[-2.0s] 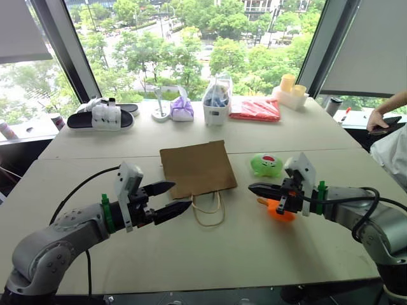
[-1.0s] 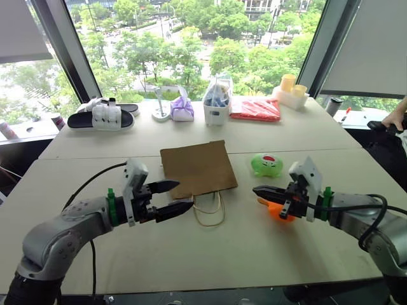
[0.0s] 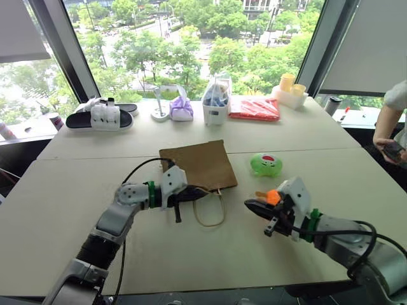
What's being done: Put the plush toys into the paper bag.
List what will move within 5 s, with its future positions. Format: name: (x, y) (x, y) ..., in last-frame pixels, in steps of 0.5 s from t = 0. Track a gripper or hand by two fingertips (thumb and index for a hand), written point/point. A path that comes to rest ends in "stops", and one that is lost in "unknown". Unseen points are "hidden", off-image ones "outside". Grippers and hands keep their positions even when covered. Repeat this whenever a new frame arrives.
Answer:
brown paper bag: (198, 168) (197, 173) (194, 176) (197, 178) (201, 180) (203, 179) (201, 179) stops
orange plush toy: (278, 205) (275, 203) (275, 203) (275, 203) (276, 204) (277, 203) (273, 200) (222, 187) (198, 183) stops
left gripper: (207, 191)/(207, 193) (207, 148)/(207, 150) (200, 130)/(201, 132) (201, 143)/(201, 145) (207, 152)/(208, 154) (208, 150)/(208, 152) (206, 145)/(206, 147) (205, 135)/(206, 137) (210, 133)/(211, 135) stops
right gripper: (244, 203)/(245, 201) (209, 190)/(214, 185) (198, 189)/(204, 180) (220, 190)/(225, 183) (267, 191)/(278, 183) (268, 211)/(282, 197) (271, 202)/(279, 195) (221, 189)/(229, 182) (193, 185)/(201, 175) (233, 162)/(252, 151) (247, 166)/(262, 154)
person's hand: (394, 141)/(389, 160) (379, 158)/(379, 163) (383, 168)/(385, 173) outside outside outside outside outside outside outside outside

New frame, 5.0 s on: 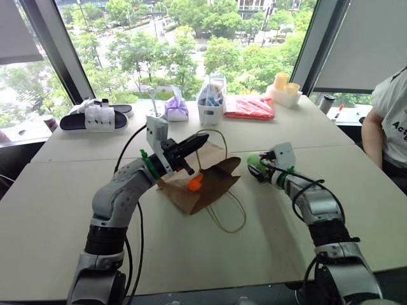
brown paper bag: (198, 177) (197, 177) (197, 177) (197, 178) (196, 179) (196, 179) (197, 178) (205, 175) (215, 170) stops
green plush toy: (261, 164) (262, 157) (266, 166) (229, 177) (203, 181) (202, 182) (203, 183) (208, 173) (214, 161) (216, 166) (217, 166)
left gripper: (208, 133)/(209, 135) (207, 132)/(207, 133) (209, 132)/(209, 134) (208, 134)/(209, 136) (208, 137)/(209, 139) (207, 139)/(207, 140) (207, 141)/(208, 143) (203, 128)/(204, 130) (198, 112)/(199, 114) (196, 140)/(205, 142) (169, 150)/(184, 159)
right gripper: (247, 166)/(262, 154) (256, 159)/(263, 152) (263, 169)/(270, 163) (222, 180)/(231, 172) (193, 184)/(203, 175) (223, 201)/(242, 184) (230, 204)/(238, 199) (238, 169)/(241, 167) (245, 128)/(247, 126) (240, 141)/(251, 137) (282, 99)/(304, 98)

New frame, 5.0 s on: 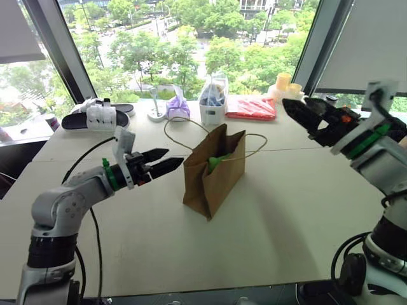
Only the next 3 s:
brown paper bag: (214, 172) (212, 172) (215, 172) (217, 173) (227, 178) (237, 183) (240, 185)
left gripper: (169, 150)/(184, 159) (183, 169)/(197, 183) (196, 173)/(210, 188) (202, 174)/(213, 182) (205, 173)/(214, 184) (208, 172)/(215, 187) (207, 169)/(213, 189)
right gripper: (282, 99)/(304, 98) (249, 164)/(260, 162) (215, 172)/(217, 170) (220, 173)/(223, 171) (254, 175)/(256, 173) (287, 177)/(289, 175) (296, 178)/(298, 177)

